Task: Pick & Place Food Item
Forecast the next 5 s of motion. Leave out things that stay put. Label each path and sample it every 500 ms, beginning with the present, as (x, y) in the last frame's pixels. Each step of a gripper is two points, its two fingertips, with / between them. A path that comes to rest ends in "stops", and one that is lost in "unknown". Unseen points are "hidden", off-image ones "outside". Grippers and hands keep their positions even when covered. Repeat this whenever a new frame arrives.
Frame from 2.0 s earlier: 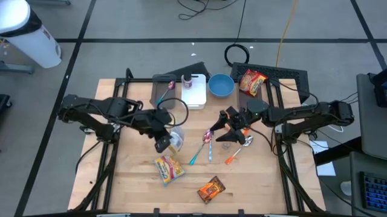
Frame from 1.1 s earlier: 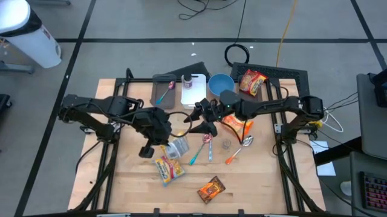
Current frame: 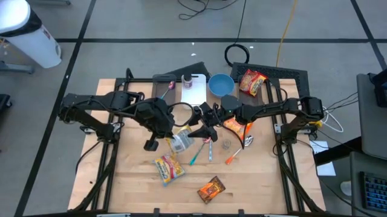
yellow and white snack bag: (180, 140) (180, 141) (180, 142) (180, 142) (181, 142) (181, 141) (182, 138) (183, 134) (184, 132) (185, 129) (186, 128)
robot's left gripper: (174, 138)/(174, 138) (174, 139)/(174, 139) (174, 139)/(174, 139) (174, 139)/(174, 139) (177, 139)/(177, 140) (178, 136)/(177, 141) (179, 126)/(178, 133) (180, 128)/(181, 134) (180, 126)/(182, 132) (174, 125)/(175, 131) (170, 122)/(171, 128)
robot's right gripper: (188, 135)/(183, 127) (187, 133)/(184, 128) (186, 132)/(185, 130) (185, 131)/(185, 131) (185, 131)/(185, 131) (185, 131)/(185, 131) (185, 131)/(185, 131) (185, 126)/(185, 126) (185, 125)/(185, 125) (185, 124)/(185, 124) (186, 121)/(186, 121)

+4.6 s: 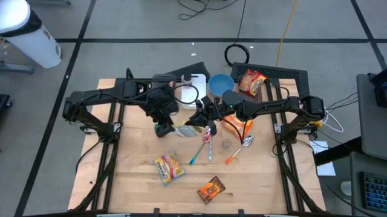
yellow and white snack bag: (186, 129) (186, 128) (186, 127) (186, 127) (185, 127) (185, 127) (185, 127) (168, 130) (164, 136) (170, 139) (175, 141)
robot's left gripper: (173, 124)/(174, 130) (169, 121)/(170, 127) (168, 121)/(169, 124) (168, 124)/(168, 126) (169, 125)/(169, 127) (169, 127)/(169, 127) (169, 127)/(169, 127) (169, 127)/(169, 127) (170, 131)/(170, 131) (174, 137)/(174, 137) (177, 137)/(177, 137)
robot's right gripper: (185, 123)/(185, 123) (186, 121)/(186, 121) (186, 121)/(186, 121) (186, 121)/(186, 121) (186, 121)/(186, 121) (186, 120)/(186, 120) (187, 122)/(186, 120) (188, 124)/(185, 119) (189, 133)/(186, 125) (188, 133)/(185, 124) (189, 136)/(185, 127)

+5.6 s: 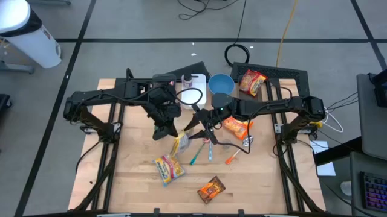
yellow and white snack bag: (180, 143) (179, 143) (180, 142) (181, 142) (181, 140) (182, 137) (194, 119) (218, 91) (245, 84) (250, 84) (250, 85)
robot's left gripper: (177, 137)/(177, 137) (179, 139)/(179, 139) (179, 139)/(179, 139) (179, 138)/(179, 138) (180, 135)/(180, 135) (180, 123)/(180, 127) (170, 107)/(171, 112) (158, 95)/(158, 101) (152, 104)/(152, 110) (158, 109)/(156, 114) (164, 98)/(164, 103)
robot's right gripper: (188, 138)/(185, 131) (187, 136)/(184, 128) (188, 136)/(184, 129) (187, 135)/(186, 133) (187, 134)/(187, 134) (187, 133)/(187, 133) (196, 116)/(196, 116) (225, 86)/(225, 86) (254, 77)/(254, 77) (256, 79)/(256, 79) (256, 82)/(256, 82)

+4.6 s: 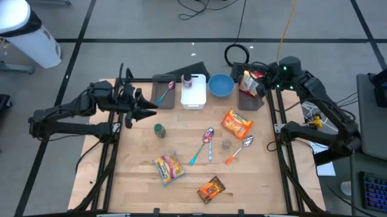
robot's left gripper: (159, 107)/(157, 113) (166, 97)/(166, 102) (170, 96)/(171, 101) (170, 96)/(171, 101) (170, 95)/(171, 100) (170, 95)/(171, 100) (170, 95)/(171, 100) (170, 95)/(171, 100) (170, 95)/(171, 100) (175, 103)/(175, 107) (167, 115)/(167, 120)
robot's right gripper: (255, 80)/(255, 80) (255, 81)/(255, 81) (252, 79)/(252, 79) (256, 78)/(256, 78) (257, 75)/(257, 75) (255, 76)/(255, 76) (252, 76)/(253, 75) (250, 76)/(254, 72) (246, 69)/(251, 66) (225, 82)/(227, 78) (211, 101)/(211, 96)

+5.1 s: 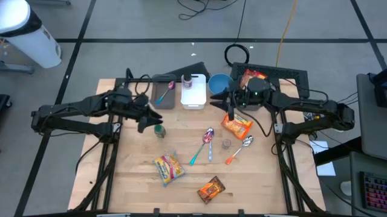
robot's left gripper: (163, 118)/(163, 122) (142, 128)/(143, 133) (144, 133)/(147, 139) (150, 138)/(153, 141) (150, 140)/(153, 144) (147, 143)/(151, 145) (144, 142)/(151, 146) (145, 133)/(153, 140) (148, 127)/(156, 135) (154, 129)/(162, 136) (159, 131)/(168, 137)
robot's right gripper: (210, 102)/(210, 98) (195, 117)/(195, 113) (187, 121)/(188, 117) (188, 118)/(188, 114) stops

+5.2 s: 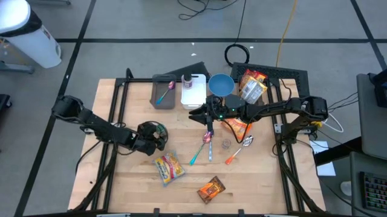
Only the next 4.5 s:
green-lidded spice jar: (161, 131) (161, 131) (165, 132) (168, 134) (172, 130) (177, 126) (180, 124) (183, 122) stops
robot's left gripper: (159, 130)/(168, 136) (159, 127)/(168, 133) (162, 129)/(168, 133) (171, 135)/(174, 139) (174, 131)/(175, 136) (178, 124)/(179, 131) (187, 123)/(187, 130) stops
robot's right gripper: (189, 117)/(189, 113) (189, 117)/(189, 113) (189, 117)/(189, 114) (189, 117)/(189, 114) (188, 122)/(187, 119) (185, 116)/(185, 112) (185, 117)/(184, 110) stops

